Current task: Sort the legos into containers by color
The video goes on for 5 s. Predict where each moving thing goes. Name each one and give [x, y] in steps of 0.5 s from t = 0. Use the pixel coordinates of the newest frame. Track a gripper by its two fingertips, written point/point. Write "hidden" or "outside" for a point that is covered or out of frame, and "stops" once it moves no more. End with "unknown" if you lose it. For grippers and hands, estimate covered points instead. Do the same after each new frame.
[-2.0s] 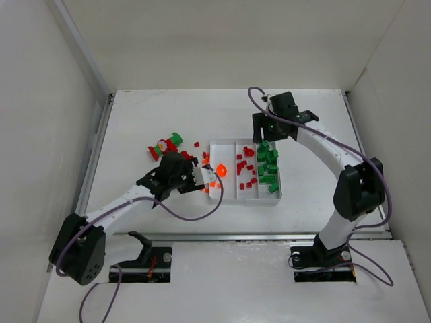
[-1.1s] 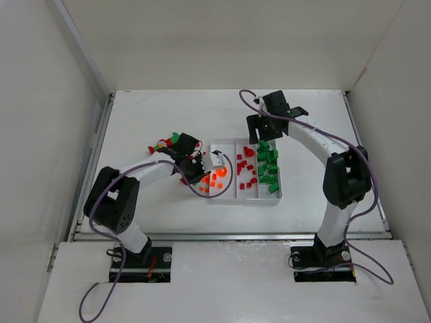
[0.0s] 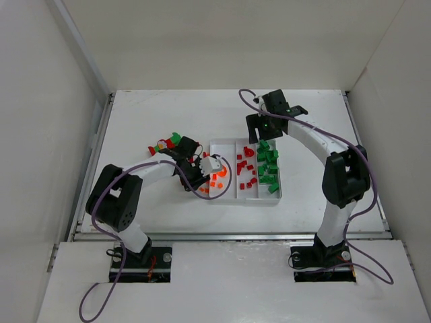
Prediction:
small green lego piece: hidden hidden hidden hidden [212, 138] [213, 138] hidden [270, 157] [270, 161] stops
robot's left gripper: [194, 182]/[197, 189] [196, 182]/[197, 185] [191, 172]/[192, 175] [201, 137]/[203, 140] [212, 138]/[214, 142] [214, 137]/[215, 141] [206, 127]/[220, 154] [180, 152]/[200, 170] [183, 164]/[191, 171] [183, 162]/[196, 173] [187, 147]/[193, 151]
robot's right gripper: [250, 142]/[266, 138] [250, 142]/[266, 138] [250, 134]/[267, 129] [232, 130]/[249, 119] [213, 137]/[221, 129] [213, 136]/[216, 134] [222, 139]/[223, 139] [268, 155]/[269, 155] [262, 154]/[275, 151] [255, 126]/[269, 123] [241, 118]/[256, 115]

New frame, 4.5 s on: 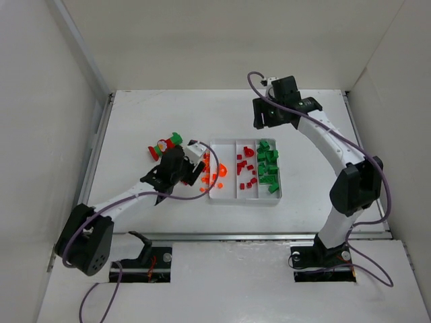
robot's left gripper: [182, 160]/[196, 171] [186, 147]/[192, 150] [191, 132]/[202, 139] [194, 133]/[204, 141] [194, 141]/[202, 149] [195, 142]/[201, 149] [198, 144]/[200, 147] [202, 134]/[204, 136] [240, 145]/[240, 148] [248, 138]/[250, 160] [205, 123]/[220, 142]
robot's right gripper: [254, 125]/[269, 122] [241, 118]/[255, 115] [240, 117]/[254, 115] [244, 113]/[260, 109] [251, 108]/[267, 104] [252, 109]/[268, 105] [252, 110]/[269, 106] [253, 119]/[269, 115] [259, 122]/[276, 119] [261, 126]/[278, 122] [259, 123]/[276, 118]

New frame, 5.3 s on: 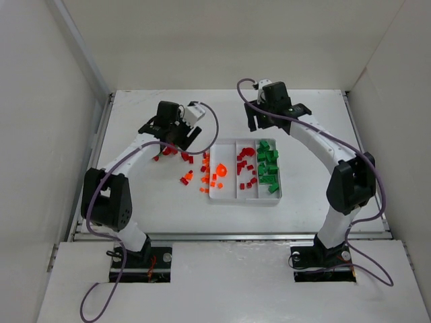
red rectangular lego brick: [185, 155] hidden hidden hidden hidden hidden [247, 178] stops
large curved red lego brick: [153, 153] hidden hidden hidden hidden [154, 133] [154, 133] [154, 133] [154, 133] [156, 133] [155, 137]
red and green printed lego stack: [165, 146] hidden [152, 121] [152, 121] hidden [152, 121] [152, 121] [152, 121] hidden hidden hidden
robot's left gripper: [178, 130]/[190, 142] [176, 150]/[185, 164] [178, 151]/[187, 165] [183, 155]/[186, 160] [192, 130]/[195, 135] [241, 153]/[241, 159] [239, 142]/[245, 163] [177, 95]/[200, 101] [137, 125]/[159, 124] [148, 129]/[162, 128] [152, 133]/[163, 135]
robot's right gripper: [249, 125]/[266, 120] [244, 130]/[261, 124] [245, 133]/[262, 128] [246, 134]/[263, 128] [247, 132]/[264, 127] [271, 122]/[291, 120] [269, 124]/[288, 121] [266, 116]/[288, 112] [257, 117]/[279, 113] [255, 112]/[277, 108] [249, 115]/[271, 109]

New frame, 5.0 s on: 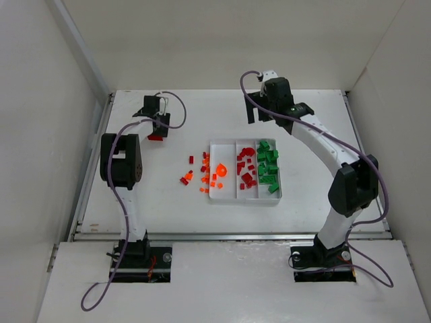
large curved red lego brick: [156, 137] [155, 139] hidden [138, 131] [138, 133] [140, 133] [170, 128] [201, 124] [210, 122] [228, 125] [247, 148]
robot's left gripper: [152, 133]/[163, 135] [174, 128]/[179, 135] [188, 120]/[189, 122] [139, 115]/[152, 133] [137, 120]/[145, 136] [136, 132]/[137, 135] [161, 105]/[162, 110] [205, 119]/[205, 125] [212, 124]/[212, 129] [212, 122]/[211, 144] [168, 123]/[187, 136]
robot's right gripper: [249, 115]/[271, 109] [257, 108]/[280, 97] [247, 102]/[270, 92] [240, 115]/[260, 105] [238, 121]/[257, 110] [235, 115]/[254, 105] [229, 119]/[247, 105] [212, 126]/[222, 107] [209, 128]/[215, 117] [219, 124]/[222, 119] [248, 146]/[253, 144]

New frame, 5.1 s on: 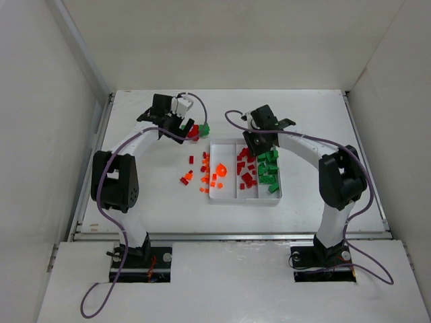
red and green printed lego stack: [191, 131] [191, 131] [191, 131] [193, 132] [195, 133] [196, 134] [185, 140] stops
large green lego brick: [204, 129] [204, 129] [204, 129] [208, 131] [211, 133] [213, 133] [213, 133] [213, 133] [212, 133] [212, 131] [210, 115]
robot's left gripper: [165, 125]/[184, 137] [164, 123]/[183, 136] [170, 98]/[176, 121] [190, 121]/[186, 142] [196, 121]/[192, 141] [197, 126]/[194, 139] [187, 132]/[185, 150] [178, 127]/[186, 146] [171, 114]/[185, 130] [169, 105]/[184, 122] [154, 66]/[175, 84]
robot's right gripper: [250, 155]/[255, 153] [247, 156]/[259, 150] [247, 144]/[259, 139] [247, 144]/[259, 139] [246, 143]/[258, 138] [246, 144]/[258, 138] [222, 123]/[237, 118] [207, 132]/[223, 129] [205, 134]/[219, 130] [208, 131]/[216, 130] [206, 107]/[214, 105]

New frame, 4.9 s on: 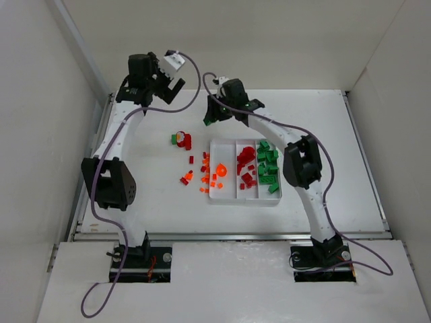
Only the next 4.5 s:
large green lego brick: [209, 120] [214, 90] [217, 112] hidden hidden hidden hidden hidden [216, 129] [218, 131]
robot's left gripper: [155, 73]/[175, 90] [185, 90]/[200, 114] [205, 98]/[216, 120] [211, 110]/[218, 130] [213, 116]/[216, 124] [213, 113]/[218, 126] [213, 115]/[216, 123] [210, 121]/[213, 129] [211, 129]/[211, 138] [214, 131]/[213, 139]
robot's right gripper: [206, 118]/[214, 116] [210, 90]/[219, 86] [214, 112]/[222, 109] [210, 116]/[218, 113] [212, 115]/[220, 112] [211, 115]/[220, 112] [209, 117]/[222, 112] [224, 123]/[238, 106] [231, 143]/[235, 117] [218, 148]/[218, 120]

